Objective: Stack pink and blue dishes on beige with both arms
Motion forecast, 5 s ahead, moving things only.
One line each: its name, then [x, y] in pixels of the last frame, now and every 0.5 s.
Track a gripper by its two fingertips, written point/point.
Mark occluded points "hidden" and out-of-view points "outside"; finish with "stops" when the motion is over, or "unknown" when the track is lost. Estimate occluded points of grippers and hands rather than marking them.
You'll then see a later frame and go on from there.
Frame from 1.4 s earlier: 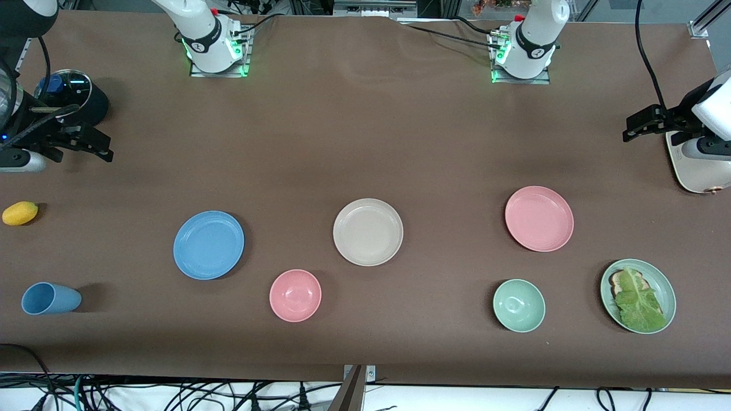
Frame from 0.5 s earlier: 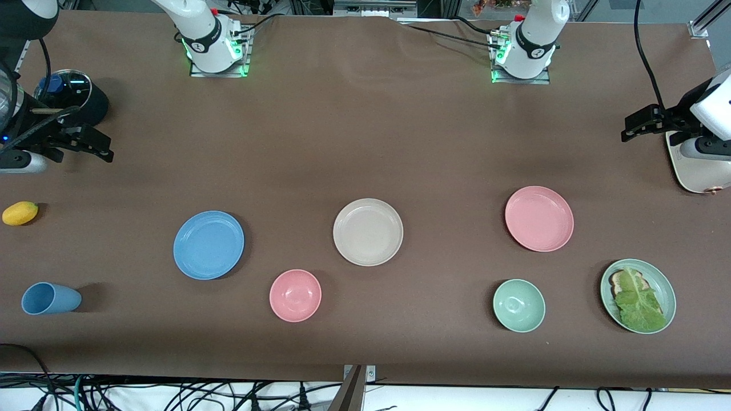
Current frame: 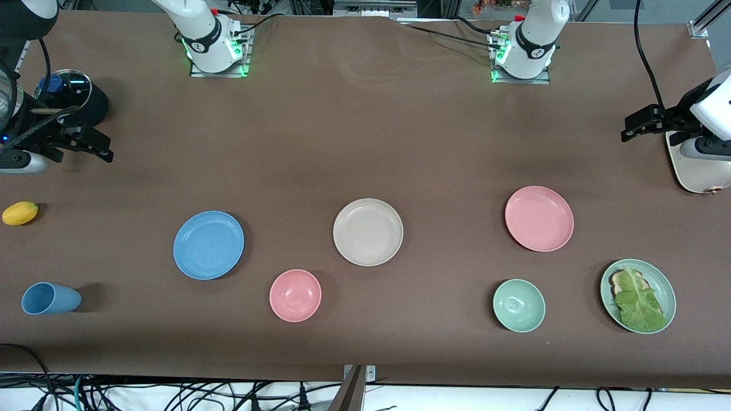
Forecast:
robot's left gripper: [624, 137]/[669, 141] [624, 137]/[669, 141] [624, 137]/[669, 141] [623, 138]/[668, 142] [619, 139]/[663, 143] [615, 139]/[660, 144] [616, 142]/[659, 147] [586, 174]/[622, 177] [571, 206]/[602, 207] [559, 215]/[588, 217] [558, 216]/[575, 217]
robot's right gripper: [63, 159]/[109, 159] [63, 159]/[109, 159] [63, 159]/[109, 159] [63, 159]/[109, 159] [63, 159]/[109, 159] [63, 159]/[109, 159] [71, 177]/[116, 177] [121, 202]/[159, 200] [123, 207]/[160, 206] [135, 220]/[169, 220] [155, 238]/[185, 238]

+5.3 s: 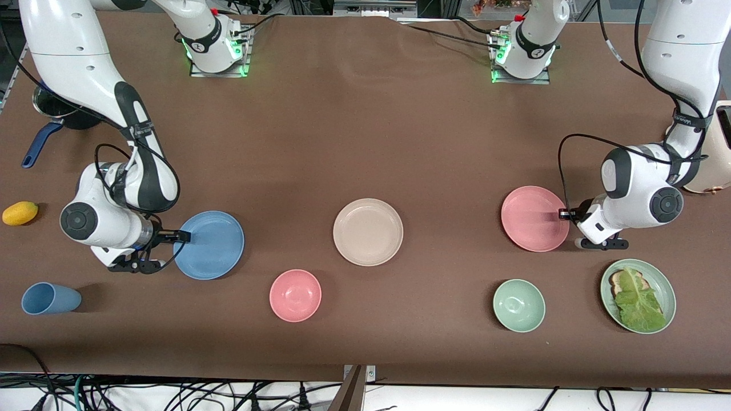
pink plate: [536, 218] [491, 216] [446, 214] [411, 219] [383, 228] [370, 232] [368, 232] [368, 232] [368, 232] [368, 232] hidden
blue plate: [209, 244] [208, 242] [207, 240] [204, 239] [200, 237] [217, 232] [264, 225] [328, 225] [362, 230] [372, 228] [369, 230]
robot's left gripper: [561, 217]/[566, 217] [542, 211]/[544, 211] [486, 203]/[488, 203] [424, 207]/[425, 206] [407, 218]/[409, 217] [407, 227]/[428, 220] [463, 234]/[494, 224] [520, 239]/[550, 230] [563, 227]/[596, 220] [610, 182]/[648, 179] [617, 150]/[661, 150]
robot's right gripper: [156, 239]/[185, 239] [165, 239]/[183, 239] [172, 239]/[179, 239] [174, 240]/[176, 240] [162, 240]/[163, 240] [156, 231]/[158, 231] [221, 221]/[223, 221] [300, 221]/[302, 221] [327, 223]/[328, 223] [336, 221]/[337, 221] [334, 222]/[336, 222]

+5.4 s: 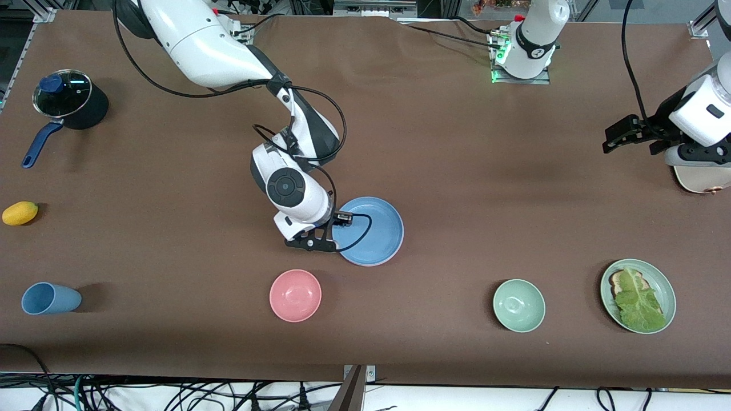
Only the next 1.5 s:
robot's right gripper: [326, 222]/[341, 224] [267, 234]/[301, 241] [169, 212]/[211, 215] [119, 181]/[160, 182]

